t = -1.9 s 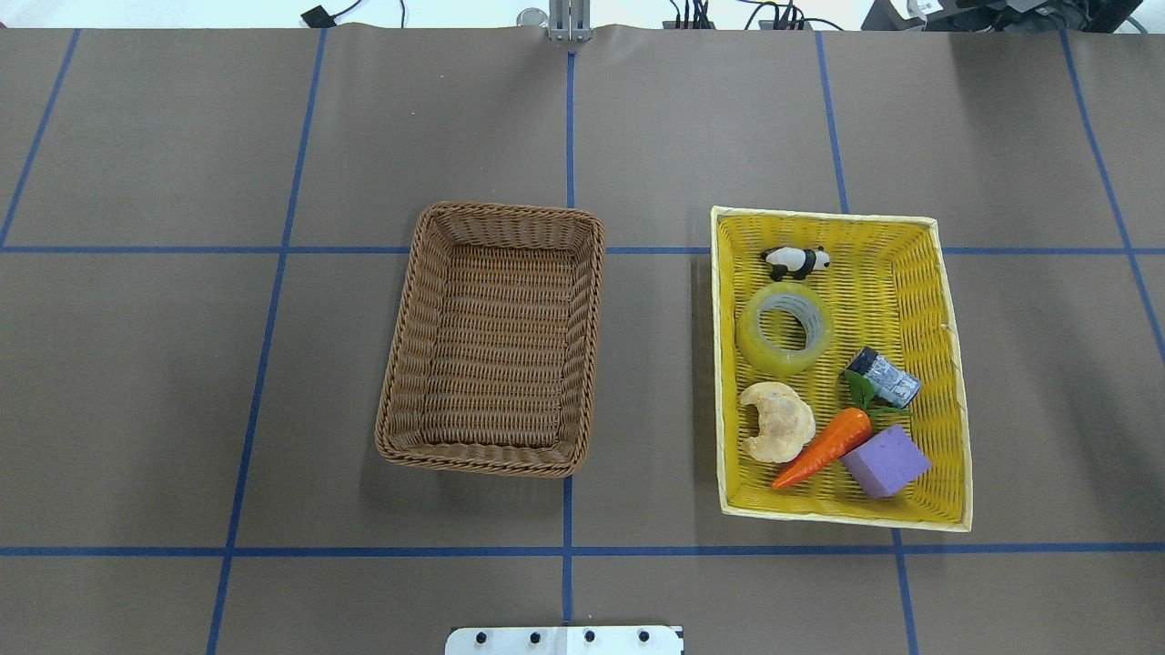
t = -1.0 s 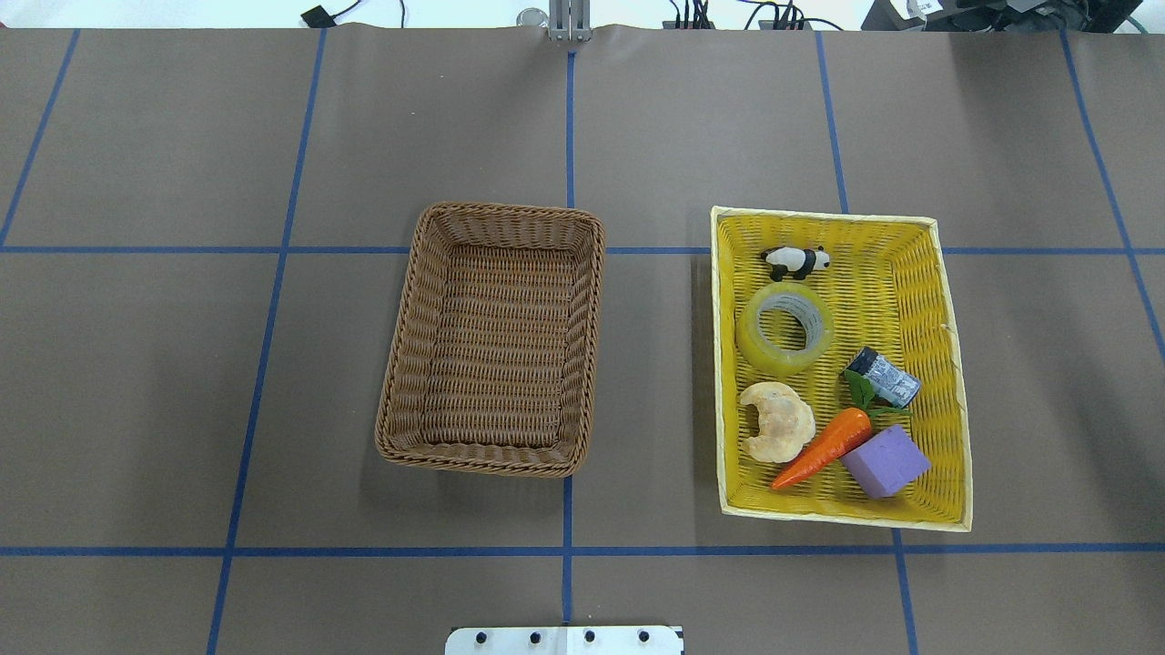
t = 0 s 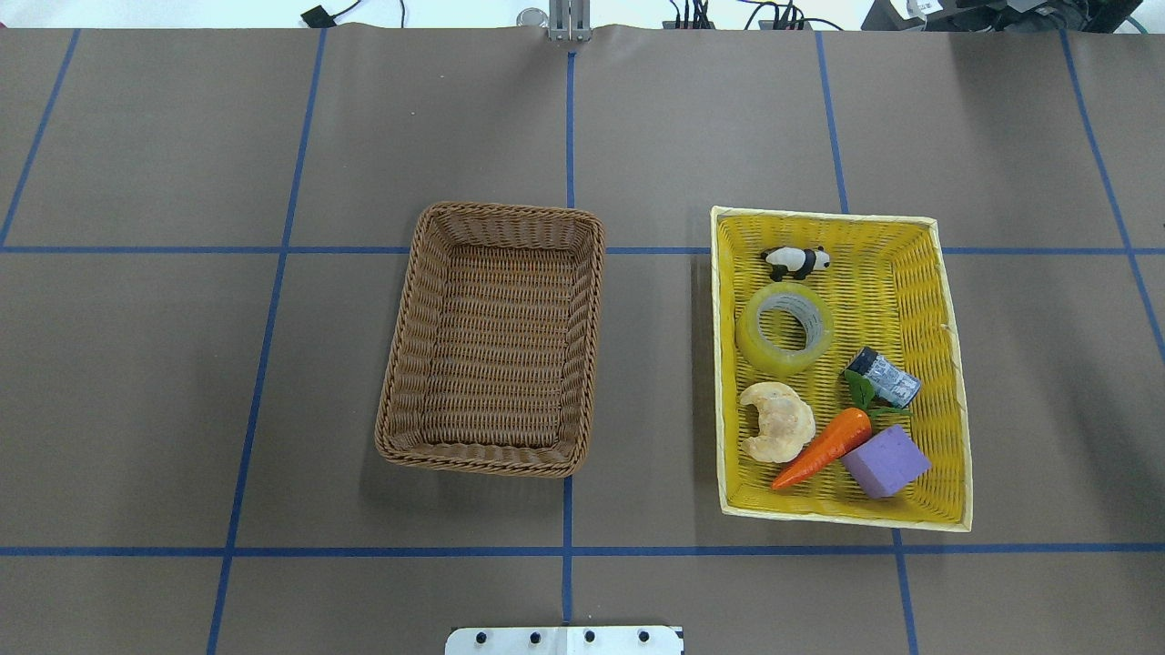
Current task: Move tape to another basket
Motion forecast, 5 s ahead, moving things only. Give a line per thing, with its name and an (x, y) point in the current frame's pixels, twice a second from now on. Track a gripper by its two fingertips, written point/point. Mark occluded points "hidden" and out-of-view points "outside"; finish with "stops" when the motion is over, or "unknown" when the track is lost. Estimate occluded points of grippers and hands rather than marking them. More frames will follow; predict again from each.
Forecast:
yellow tape roll: (785, 329) (785, 329) (785, 329) (785, 329) (785, 329) (785, 329) (783, 329) (785, 316) (766, 281) (717, 264) (663, 265)
robot's left gripper: outside outside outside outside outside outside outside outside outside (69, 190)/(126, 174) (282, 215)/(328, 174)
robot's right gripper: outside (1149, 238)/outside (1079, 239)/(1145, 229) (945, 248)/(1007, 245) (816, 307)/(877, 300) (795, 342)/(851, 331) (791, 341)/(832, 333) (810, 321)/(824, 318) (802, 281)/(817, 282) (734, 266)/(748, 270) (673, 283)/(686, 289)

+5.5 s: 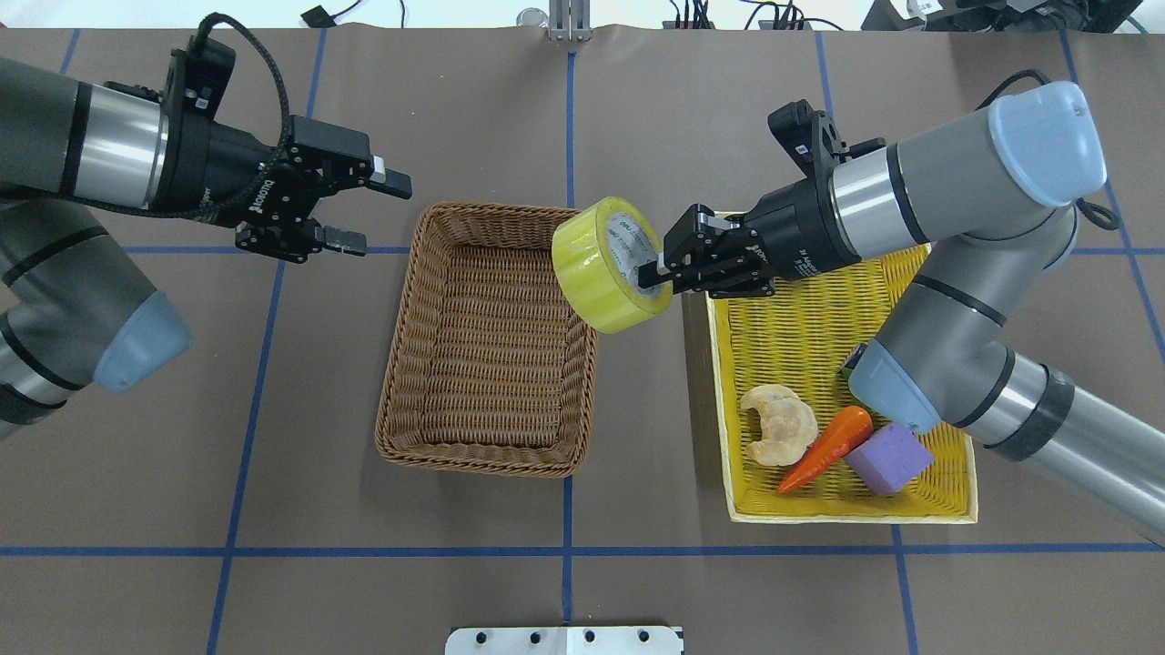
yellow tape roll: (612, 266) (572, 266) (532, 266) (524, 284) (516, 302) (510, 317) (510, 308) (505, 302) (465, 319) (452, 333) (457, 339)
robot's left gripper: (388, 250)/(425, 192) (450, 277)/(465, 206) (502, 303)/(503, 229) (508, 308)/(504, 234) (515, 307)/(512, 255) (519, 293)/(518, 273) (529, 285)/(531, 268) (522, 280)/(530, 268) (488, 301)/(501, 291) (485, 311)/(499, 301) (487, 322)/(501, 312)
robot's right gripper: (624, 278)/(635, 287) (592, 278)/(599, 291) (549, 298)/(554, 314) (536, 336)/(541, 351) (532, 346)/(537, 361) (532, 323)/(542, 362) (640, 268)/(645, 336) (793, 249)/(804, 291) (909, 217)/(930, 237) (1023, 213)/(1060, 215) (1087, 228)/(1133, 217)

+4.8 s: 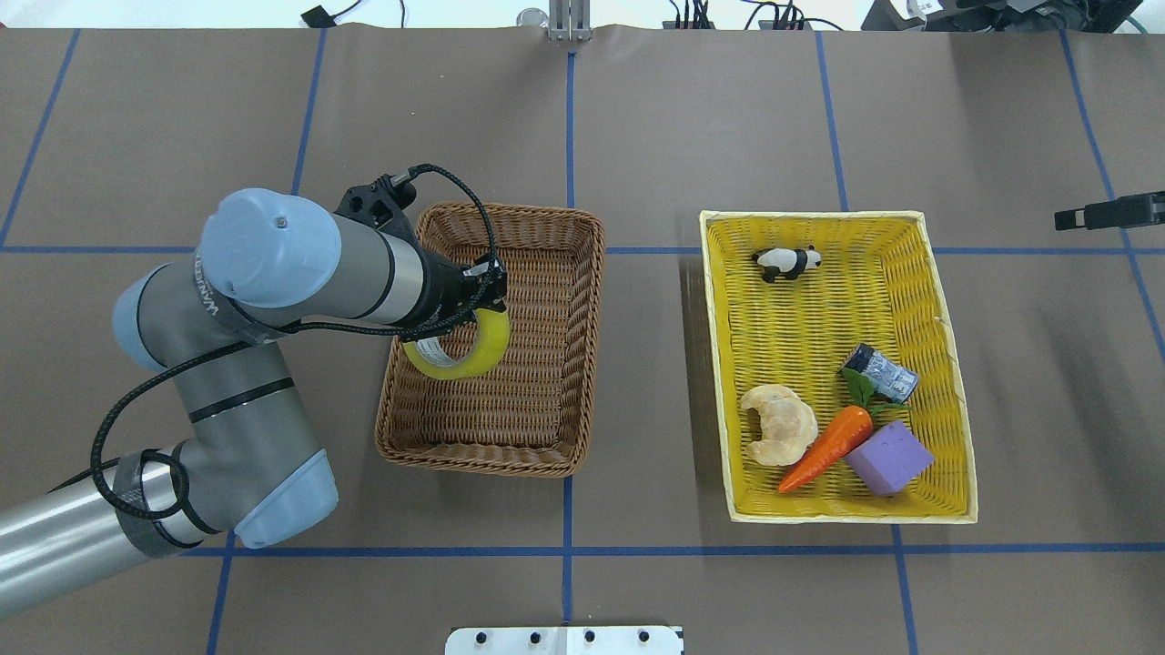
yellow tape roll: (455, 337) (458, 341) (471, 347) (477, 353) stops
robot's left gripper: (488, 315)/(503, 306) (490, 325)/(504, 316) (505, 332)/(520, 323) (509, 344)/(524, 334) (485, 345)/(544, 312) (334, 282)/(415, 263) (56, 184)/(142, 207) outside outside outside outside
robot's right gripper: (1061, 221)/(1104, 215) (1096, 231)/(1143, 219) (1098, 243)/(1146, 231) (1099, 248)/(1147, 236) (1099, 249)/(1147, 237) (1100, 244)/(1149, 235) (1102, 231)/(1154, 226) (1139, 226)/outside outside outside outside

